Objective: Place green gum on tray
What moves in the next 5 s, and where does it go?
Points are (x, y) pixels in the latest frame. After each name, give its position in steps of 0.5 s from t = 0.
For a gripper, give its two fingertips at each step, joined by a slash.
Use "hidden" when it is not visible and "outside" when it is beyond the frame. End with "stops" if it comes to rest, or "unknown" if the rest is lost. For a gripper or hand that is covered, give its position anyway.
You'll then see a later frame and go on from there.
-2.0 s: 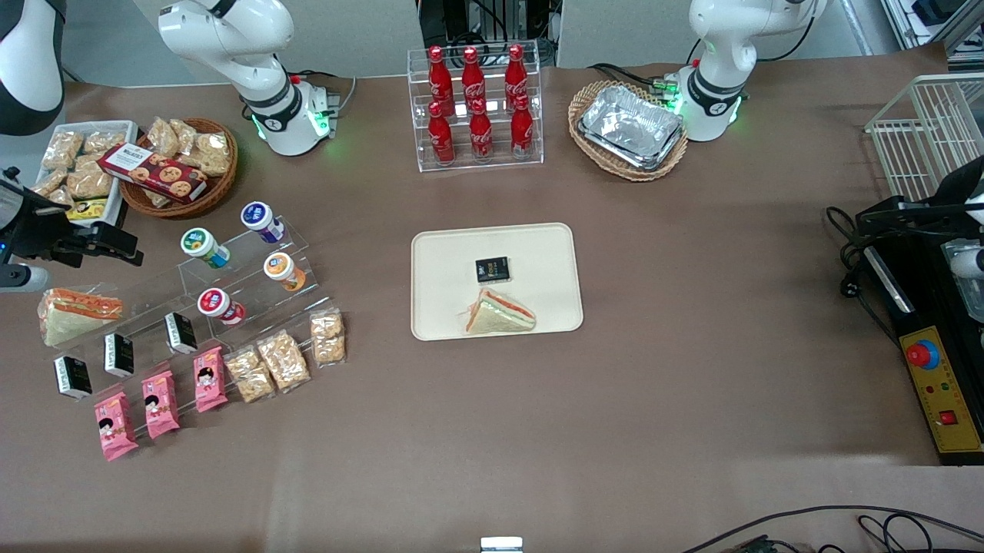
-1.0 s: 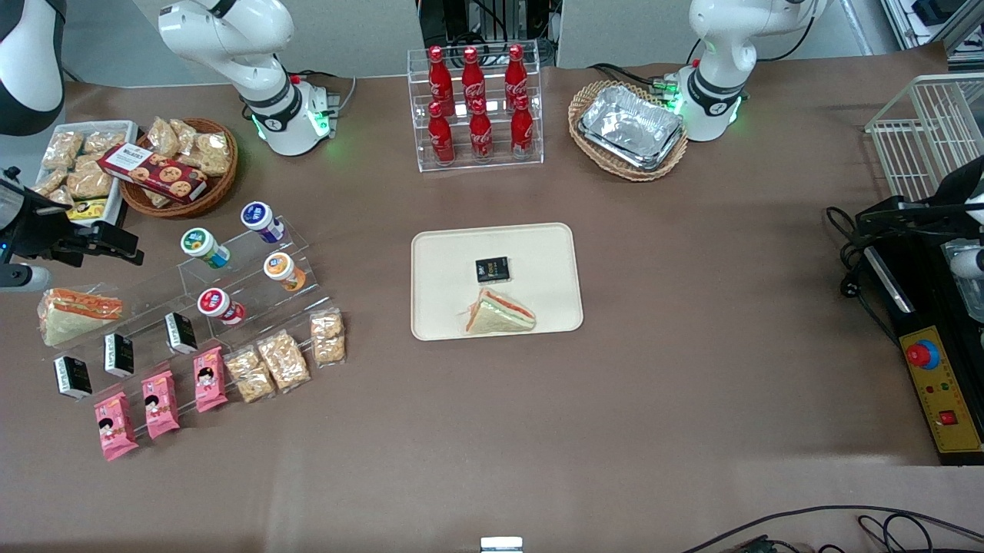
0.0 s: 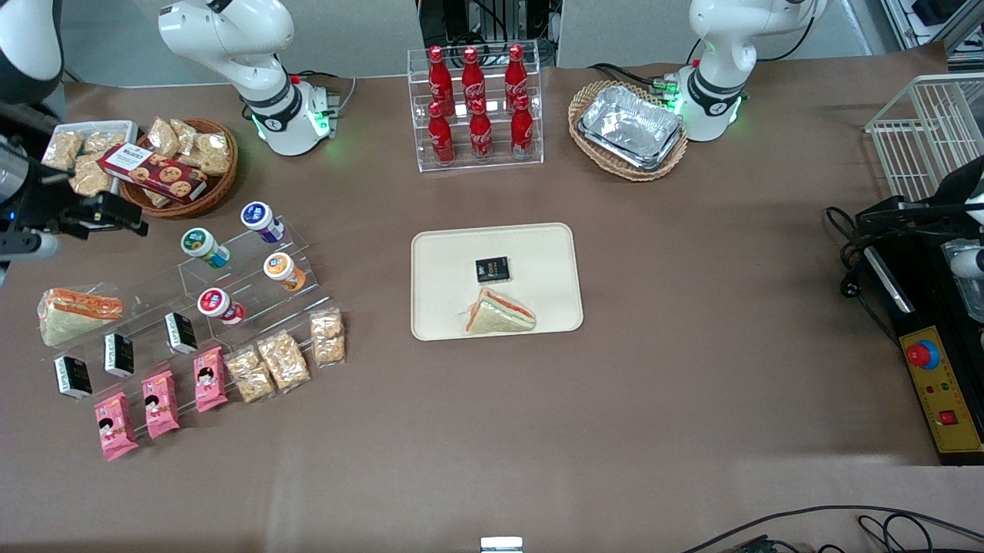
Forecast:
green gum bottle: (204, 247) (204, 247) (204, 247) (204, 247) (204, 247) (204, 247) (204, 247) (204, 247) (194, 242) (168, 228) (162, 214)
gripper: (91, 234)/(145, 230) (90, 186)/(142, 181) (103, 182)/(153, 177) (127, 209)/(175, 203) (159, 236)/(204, 231) (173, 242)/(217, 238) (178, 245)/(221, 241) (186, 247)/(218, 243) (190, 247)/(216, 244) (155, 235)/(184, 232) (131, 206)/(165, 202)

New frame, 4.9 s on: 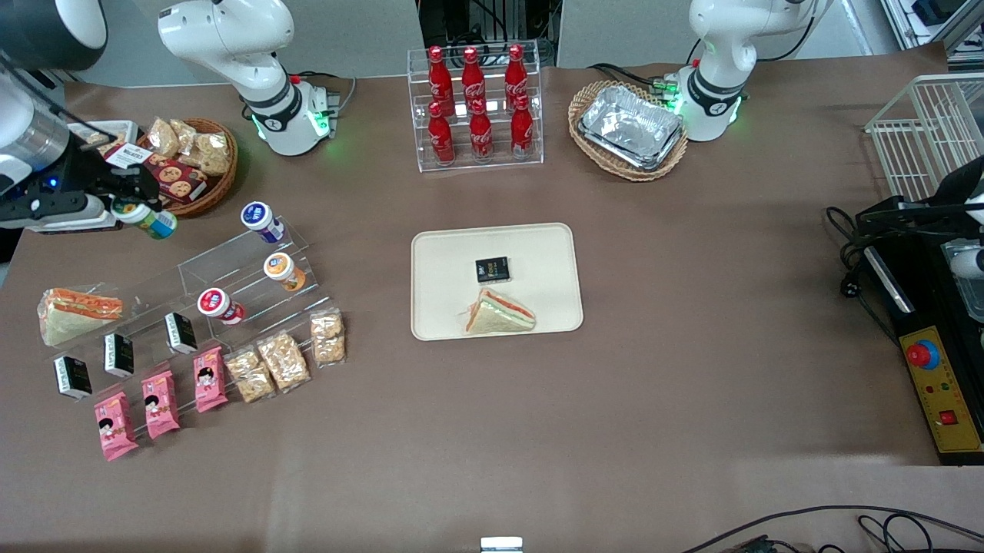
green gum bottle: (146, 217) (234, 201) (322, 197) (383, 220) (412, 242) (425, 255) (432, 257) stops
gripper: (126, 211)/(159, 207) (204, 186)/(238, 186) (305, 181)/(337, 185) (370, 207)/(398, 212) (397, 233)/(421, 238) (412, 249)/(435, 254) (422, 249)/(444, 254) (425, 251)/(448, 256) (427, 250)/(449, 256) (421, 247)/(456, 256) (400, 258)/(437, 268)

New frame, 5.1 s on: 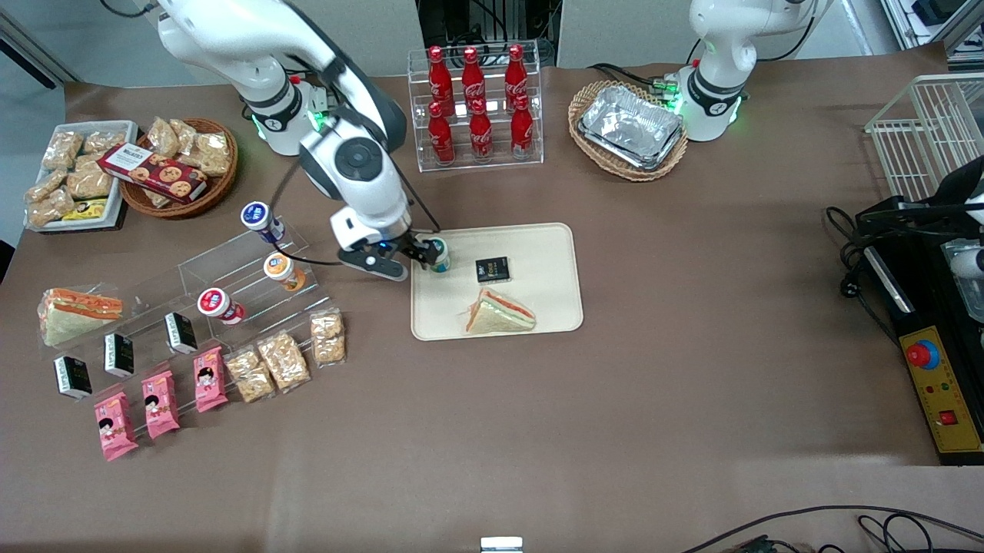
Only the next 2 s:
gripper: (387, 255)/(426, 266) (255, 226)/(303, 234) (117, 231)/(170, 229) (71, 230)/(128, 228) (84, 251)/(139, 249)

